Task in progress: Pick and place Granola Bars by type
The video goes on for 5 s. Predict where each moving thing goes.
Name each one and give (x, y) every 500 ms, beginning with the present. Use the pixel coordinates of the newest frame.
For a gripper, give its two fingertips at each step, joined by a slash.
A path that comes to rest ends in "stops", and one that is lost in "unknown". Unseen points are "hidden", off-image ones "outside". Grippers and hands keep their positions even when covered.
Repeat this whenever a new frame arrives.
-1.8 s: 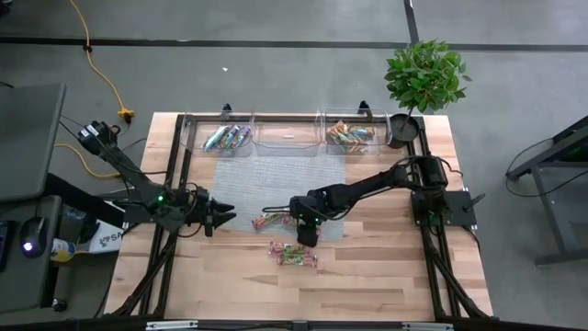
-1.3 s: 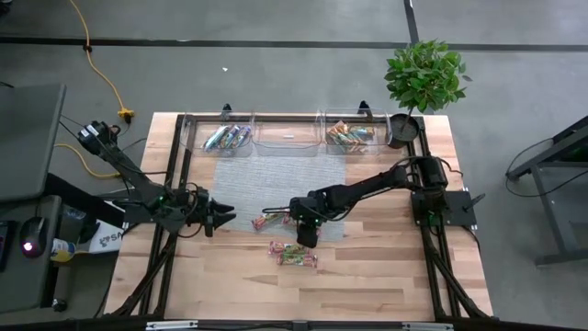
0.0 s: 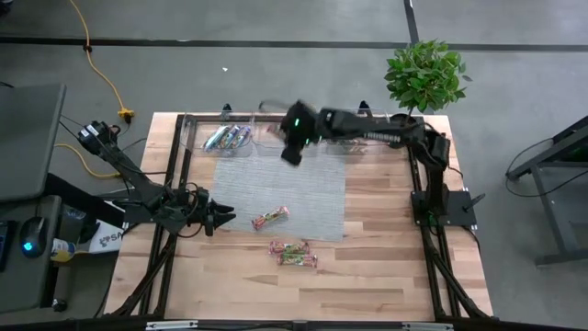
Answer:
red granola bar: (287, 135) (298, 135) hidden (300, 135) stops
red granola bar with blue back: (270, 218) (270, 218) (270, 218) (270, 218) (270, 218) (270, 218) (270, 218) (271, 218) (271, 218) (270, 202) (271, 151)
robot's right gripper: (284, 144)/(285, 141) (298, 130)/(300, 127) (270, 163)/(271, 156) (271, 206)/(270, 197) (269, 221)/(266, 212) (272, 220)/(269, 212) (271, 220)/(268, 212) (272, 224)/(268, 213) (271, 220)/(268, 211) (268, 211)/(267, 205) (272, 154)/(273, 148)

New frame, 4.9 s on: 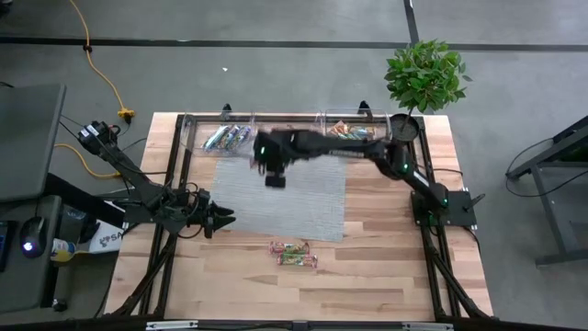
red granola bar with blue back: (267, 157) (287, 124) (279, 137) (277, 142) stops
red and green granola bar: (289, 248) (289, 248) (289, 248) (289, 248) (289, 249) (289, 251) (288, 253) (287, 254) (286, 254) (286, 255) (277, 243)
robot's right gripper: (268, 168)/(269, 161) (290, 125)/(293, 120) (283, 137)/(286, 130) (273, 204)/(272, 194) (280, 234)/(281, 223) (286, 252)/(289, 242) (284, 258)/(285, 247) (289, 257)/(289, 246) (290, 259)/(291, 248) (290, 254)/(290, 245) (285, 247)/(285, 242)

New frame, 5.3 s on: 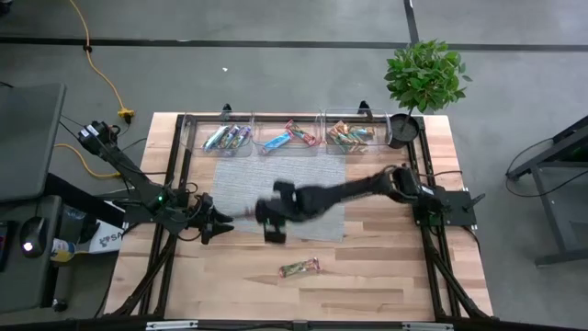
red and green granola bar: (264, 210) (284, 153) (296, 123) (295, 133) stops
robot's right gripper: (269, 218)/(270, 214) (284, 135)/(287, 132) (292, 128)/(297, 122) (256, 164)/(257, 157) (276, 237)/(274, 227) (295, 267)/(295, 258) (300, 274)/(299, 265) (297, 276)/(297, 265) stops

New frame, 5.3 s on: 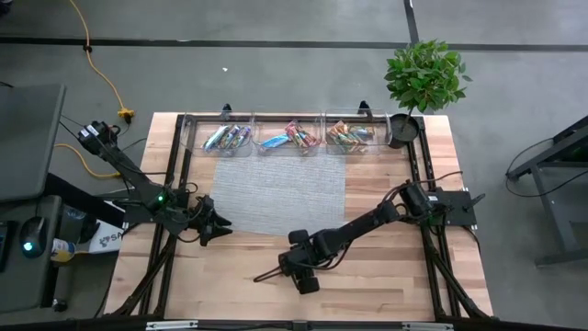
red and green granola bar: hidden (289, 257) (294, 184) (298, 112) (296, 128) (290, 150) stops
robot's left gripper: (231, 225)/(232, 232) (231, 225)/(232, 232) (231, 224)/(232, 231) (232, 221)/(234, 228) (233, 219)/(234, 226) (247, 200)/(247, 209) (246, 195)/(247, 204) (247, 194)/(247, 203) (245, 192)/(244, 198) (240, 192)/(240, 192) (238, 180)/(238, 180)
robot's right gripper: (296, 272)/(295, 262) (292, 259)/(291, 253) (273, 172)/(274, 167) (290, 118)/(293, 114) (289, 123)/(292, 115) (281, 135)/(283, 127) (300, 142)/(301, 134) (335, 147)/(336, 142) (362, 159)/(362, 159) (361, 170)/(361, 170) (365, 173)/(365, 173)

